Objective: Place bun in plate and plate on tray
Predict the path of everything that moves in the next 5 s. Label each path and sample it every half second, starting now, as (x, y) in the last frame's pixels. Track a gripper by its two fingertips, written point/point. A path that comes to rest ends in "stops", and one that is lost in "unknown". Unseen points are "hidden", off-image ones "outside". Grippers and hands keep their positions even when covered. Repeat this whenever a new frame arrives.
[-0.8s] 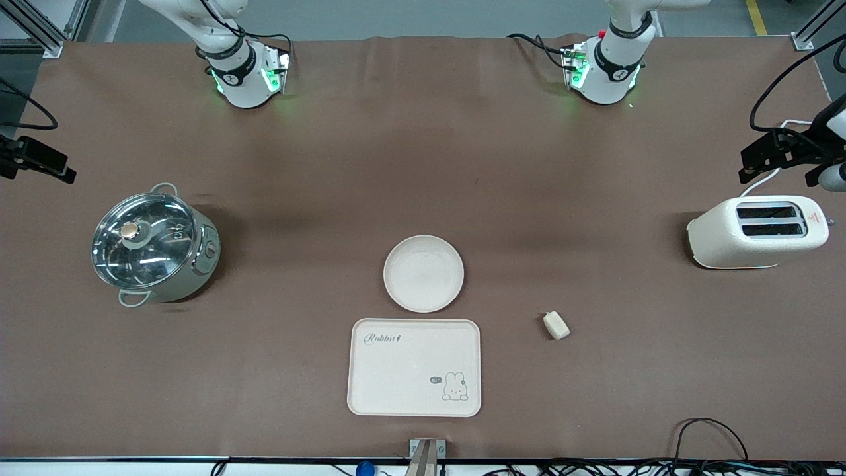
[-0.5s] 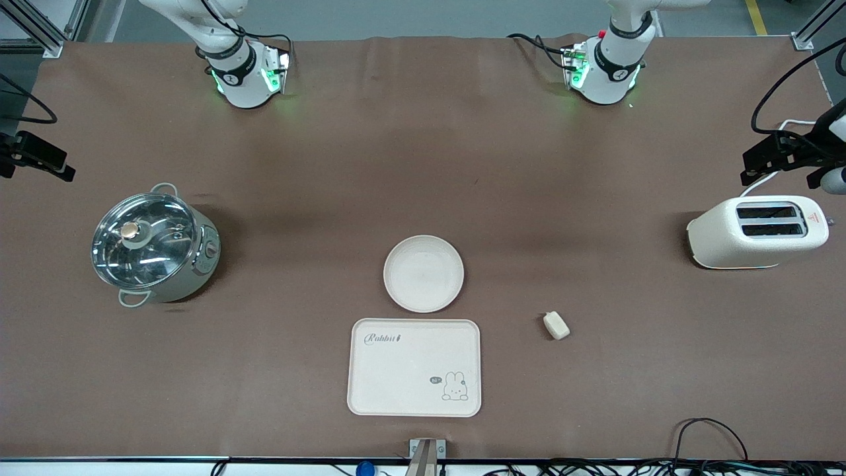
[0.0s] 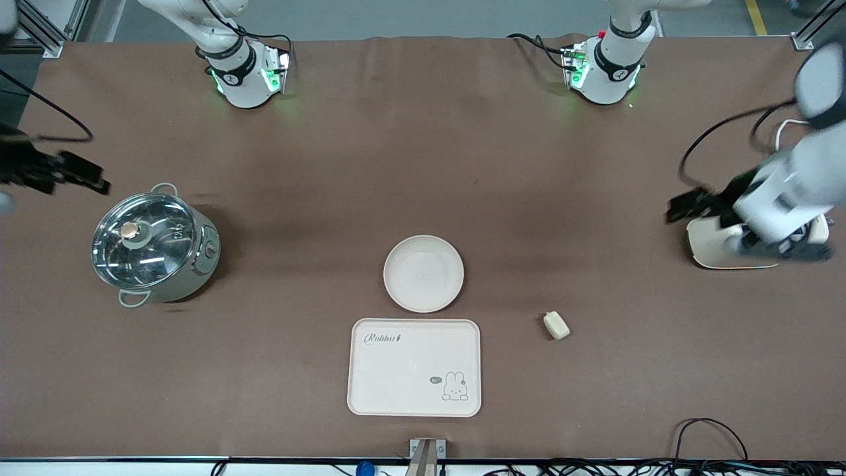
small cream bun: (556, 325) (556, 325) (551, 325) (546, 325) (524, 317) (482, 299) (440, 282) (438, 289) (432, 317) (432, 337) (430, 352)
round cream plate: (423, 274) (423, 274) (423, 274) (423, 274) (423, 275) (422, 277) (421, 279) (418, 287) (410, 319) (410, 341) (407, 356)
robot's left gripper: (667, 220)/(715, 225) (555, 308)/(590, 309) (542, 327)/(576, 329) (547, 331)/(565, 332) (514, 325)/(519, 324) (441, 285)/(444, 284) (428, 282)/(446, 276) (448, 295)/(483, 285) (601, 287)/(651, 288) (690, 217)/(749, 219) (745, 190)/(804, 194)
robot's right gripper: (59, 191)/(109, 191) (204, 264)/(234, 266) (305, 265)/(328, 271) (365, 257)/(390, 262) (374, 267)/(391, 270) (380, 271)/(389, 273) (388, 273)/(390, 273) (386, 279)/(387, 279) (373, 312)/(375, 312) (374, 335)/(376, 336) (366, 356)/(368, 357)

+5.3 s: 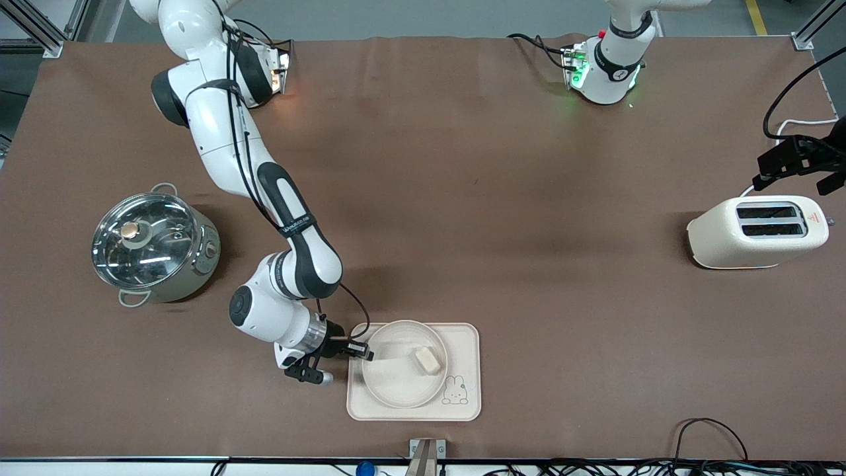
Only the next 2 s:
robot's right gripper: (369, 358)/(371, 358) (362, 359)/(381, 364) (280, 334)/(312, 338) (103, 269)/(152, 270) (23, 181)/(75, 185)

